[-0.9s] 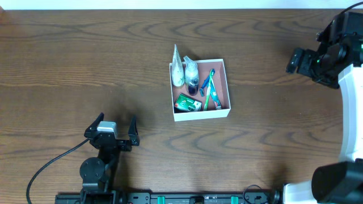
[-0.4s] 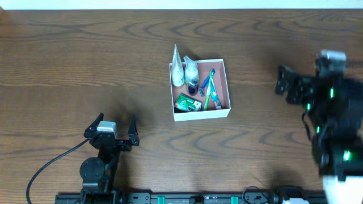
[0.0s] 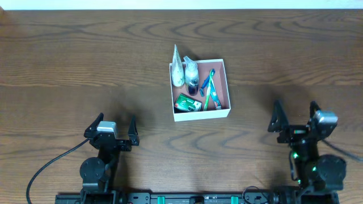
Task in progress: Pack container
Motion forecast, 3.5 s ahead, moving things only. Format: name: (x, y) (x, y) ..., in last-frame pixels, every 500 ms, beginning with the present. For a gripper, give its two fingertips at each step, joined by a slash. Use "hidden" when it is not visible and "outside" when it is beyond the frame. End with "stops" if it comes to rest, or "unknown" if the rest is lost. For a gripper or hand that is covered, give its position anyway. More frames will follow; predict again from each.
right gripper: (277, 100)/(313, 101) (273, 107)/(306, 109) (270, 111)/(303, 113) stops

